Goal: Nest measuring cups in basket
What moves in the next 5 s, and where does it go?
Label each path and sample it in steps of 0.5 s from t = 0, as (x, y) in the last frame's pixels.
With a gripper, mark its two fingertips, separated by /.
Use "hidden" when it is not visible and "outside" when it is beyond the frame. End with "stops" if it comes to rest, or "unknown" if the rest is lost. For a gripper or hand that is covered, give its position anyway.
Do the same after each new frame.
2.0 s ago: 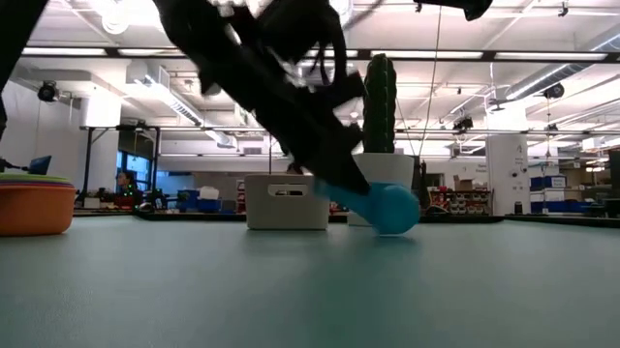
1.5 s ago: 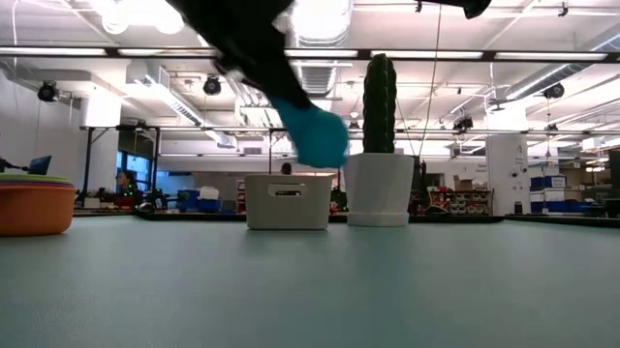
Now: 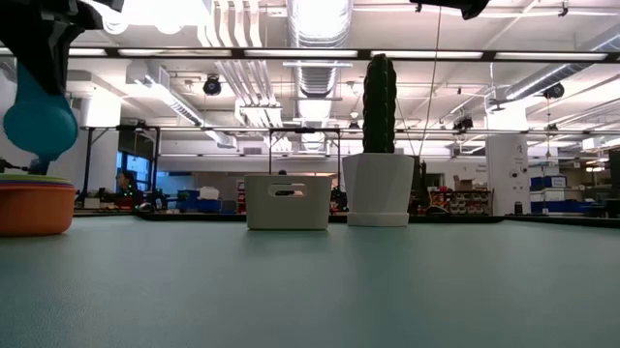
blue measuring cup: (40, 116) (32, 135) (29, 143) (27, 147) (26, 150) (26, 150) (26, 150) (26, 150) (26, 150) (26, 151) (25, 143)
robot's left gripper: (58, 96)/(58, 96) (45, 116)/(45, 116) (47, 132)/(43, 134) (39, 111)/(26, 114) (79, 75)/(74, 75) (52, 80)/(49, 80) (29, 83)/(9, 84) (20, 108)/(8, 113) (16, 111)/(15, 112) (12, 105)/(12, 105) (13, 93)/(13, 93)

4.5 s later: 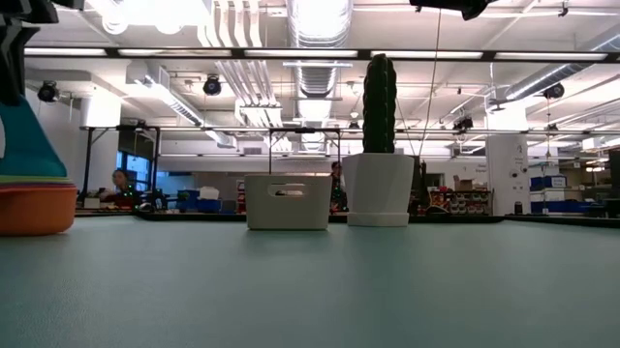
blue measuring cup: (26, 151) (25, 143) (29, 138) (31, 139) (32, 139) (32, 141) (32, 142) (32, 142) (32, 142) (32, 142) (31, 137)
robot's left gripper: (12, 105)/(12, 105) (13, 93)/(13, 93) (25, 84)/(25, 84) (30, 84)/(30, 84) (24, 87)/(12, 88) (4, 85)/outside (30, 2)/outside outside outside outside outside
robot's right gripper: outside outside outside outside outside/(410, 2) (361, 0)/(360, 6) (239, 14)/(242, 18) (162, 80)/(168, 74) (77, 97)/(94, 90) (58, 90)/(69, 86) (62, 82)/(62, 82)

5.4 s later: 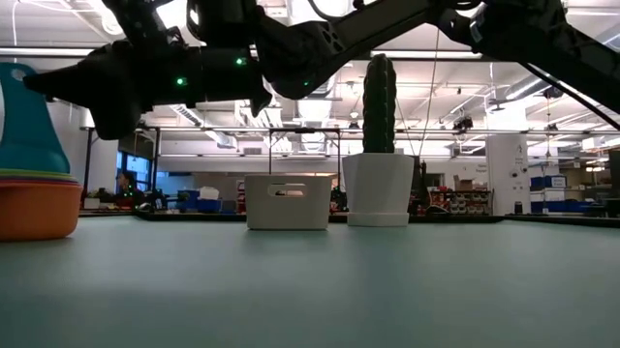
blue measuring cup: (29, 131) (29, 132) (28, 132) (28, 133) (27, 134) (25, 129) (23, 120) (26, 113) (29, 106) (27, 110) (38, 115)
robot's right gripper: (63, 75)/(63, 74) (66, 70)/(66, 70) (64, 83)/(69, 82) (59, 86)/(74, 83) (47, 91)/(65, 88) (54, 86)/(54, 86) (50, 73)/(50, 73) (53, 67)/(53, 67) (56, 62)/(56, 62) (51, 54)/(51, 54) (69, 68)/(69, 68)

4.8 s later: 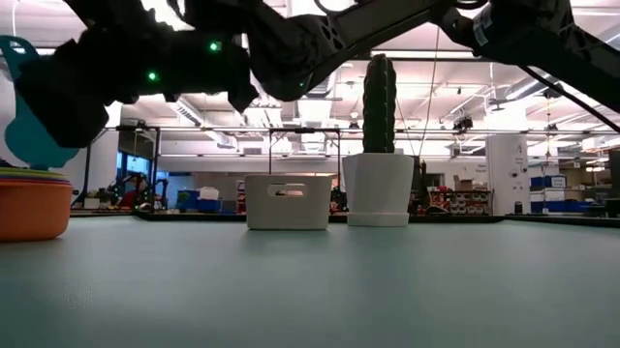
blue measuring cup: (36, 111) (41, 122) (33, 137) (28, 151) (28, 160) (28, 165) (27, 170) (28, 177) stops
robot's left gripper: outside outside outside outside outside outside outside outside (10, 43)/(3, 36) outside outside
robot's right gripper: (63, 62)/(64, 62) (69, 77)/(69, 77) (61, 93)/(66, 90) (54, 111)/(60, 105) (59, 129)/(65, 122) (55, 133)/(64, 123) (63, 143)/(81, 122) (109, 136)/(123, 116) (237, 129)/(237, 115) (281, 114)/(278, 105) (306, 59)/(303, 58)

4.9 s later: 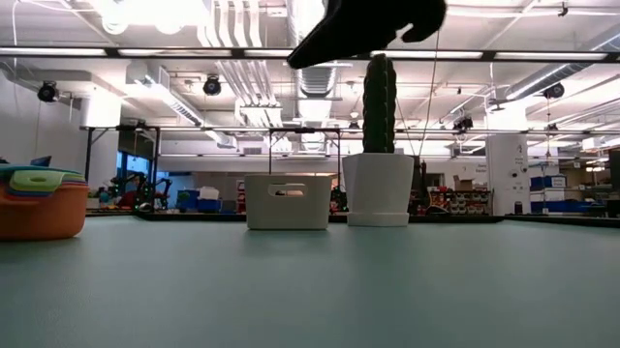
robot's left gripper: outside outside outside outside (5, 160)/(5, 160) outside (7, 161)/(7, 161) outside outside outside (5, 169)/(5, 169)
robot's right gripper: (298, 63)/(296, 61) (325, 76)/(323, 74) (325, 79)/(323, 78) (319, 71)/(318, 71) stops

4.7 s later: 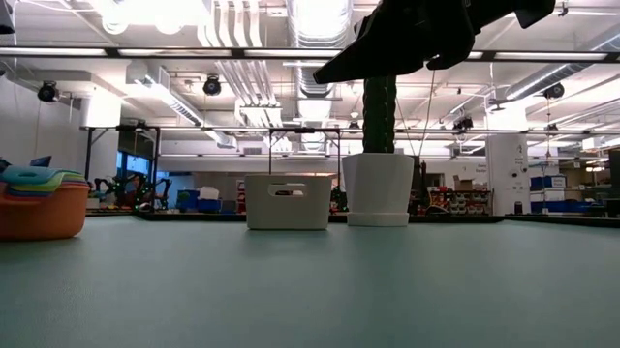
robot's left gripper: outside (5, 169)/(5, 169) outside outside outside outside outside outside outside outside outside
robot's right gripper: (321, 75)/(320, 75) (321, 75)/(320, 75) (321, 75)/(320, 75) (321, 75)/(320, 75) (325, 83)/(323, 83) (340, 93)/(338, 92) (362, 65)/(357, 64) (386, 58)/(381, 58) stops

